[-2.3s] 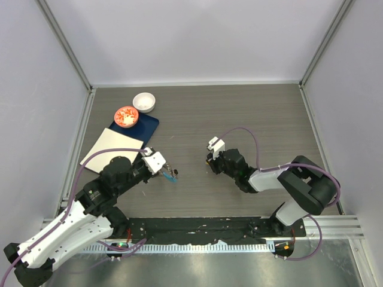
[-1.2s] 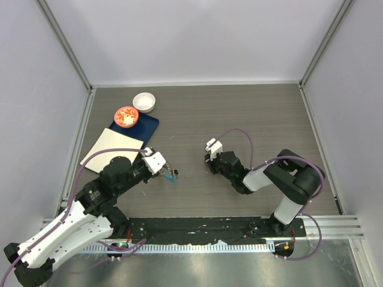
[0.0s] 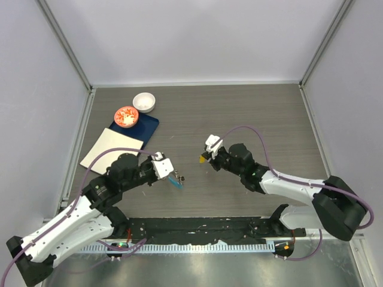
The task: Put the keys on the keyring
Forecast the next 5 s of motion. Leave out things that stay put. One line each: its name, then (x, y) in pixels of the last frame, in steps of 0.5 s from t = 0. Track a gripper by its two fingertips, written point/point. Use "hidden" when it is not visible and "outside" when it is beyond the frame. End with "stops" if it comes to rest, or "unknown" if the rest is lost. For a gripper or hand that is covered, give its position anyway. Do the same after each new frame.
keyring with blue tag and keys: (176, 179) (190, 185) (194, 175) (193, 176) (196, 181) (200, 184) stops
robot's left gripper: (168, 165)/(168, 165) (184, 172)/(184, 172) (190, 163)/(190, 163) (192, 164)/(192, 164) (197, 171)/(197, 171) (199, 174)/(199, 174) stops
robot's right gripper: (203, 154)/(203, 154) (199, 157)/(199, 157) (204, 157)/(204, 157) (203, 161)/(203, 161) (209, 167)/(209, 167) (208, 172)/(208, 172) (207, 174)/(207, 174) stops

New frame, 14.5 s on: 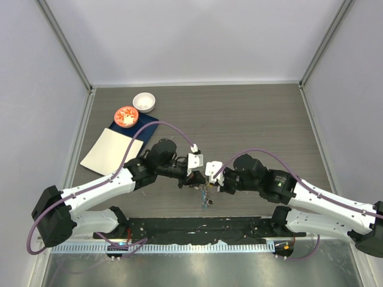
keyring with blue tag and keys: (205, 192) (206, 191) (207, 191) (207, 191) (205, 189) (205, 186) stops
robot's left gripper: (205, 182)/(206, 182) (206, 182)/(206, 182) (207, 181)/(207, 181) (207, 180)/(207, 180) (205, 182)/(205, 182) (204, 177)/(204, 178) (204, 176)/(204, 176) (204, 175)/(204, 175) (206, 171)/(206, 171) (203, 160)/(207, 168) (201, 158)/(203, 166)
robot's right gripper: (210, 183)/(210, 183) (211, 183)/(211, 183) (211, 182)/(211, 182) (210, 183)/(211, 180) (211, 181)/(212, 176) (211, 181)/(212, 175) (208, 179)/(211, 174) (209, 176)/(209, 176) (208, 175)/(208, 175) (212, 171)/(212, 171) (214, 172)/(214, 172)

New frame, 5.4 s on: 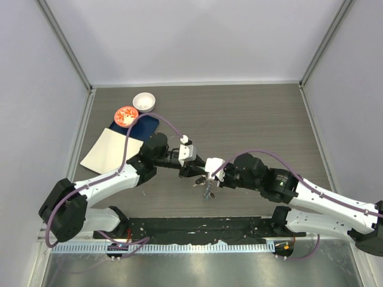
keyring with blue tag and keys: (206, 185) (206, 185) (205, 186) (201, 184) (200, 181) (203, 186) (201, 187) (203, 189) (202, 187) (203, 186) (208, 188)
robot's left gripper: (209, 167)/(208, 173) (211, 173)/(211, 175) (208, 173)/(208, 173) (202, 170)/(202, 170) (200, 164)/(201, 165) (194, 159)/(198, 169) (205, 161)/(207, 175) (206, 166)/(206, 183) (210, 167)/(209, 177) (210, 166)/(208, 178) (206, 185)/(206, 196)
robot's right gripper: (214, 173)/(214, 173) (214, 174)/(214, 174) (214, 173)/(214, 173) (208, 174)/(208, 174) (204, 170)/(204, 170) (209, 173)/(209, 173) (209, 175)/(209, 175) (210, 176)/(210, 176) (211, 177)/(211, 177) (213, 176)/(213, 176) (214, 174)/(214, 174)

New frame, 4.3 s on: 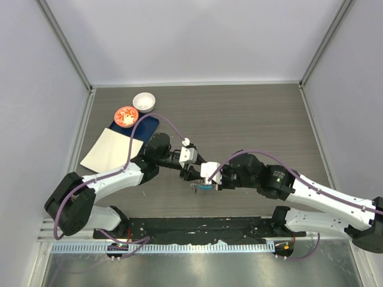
keyring with blue tag and keys: (201, 185) (206, 187) (211, 190) (212, 191) (204, 188) stops
robot's left gripper: (209, 166)/(208, 177) (208, 178)/(207, 188) (209, 186)/(210, 196) (207, 187)/(208, 191) (197, 184)/(198, 188) (193, 181)/(196, 189) (184, 168)/(188, 176) (193, 169)/(194, 178) (195, 172)/(196, 179) (197, 172)/(197, 177) (197, 175)/(197, 175)
robot's right gripper: (212, 177)/(212, 177) (214, 175)/(214, 175) (214, 174)/(214, 174) (210, 172)/(210, 172) (199, 169)/(199, 169) (198, 172)/(198, 172) (199, 175)/(199, 175) stops

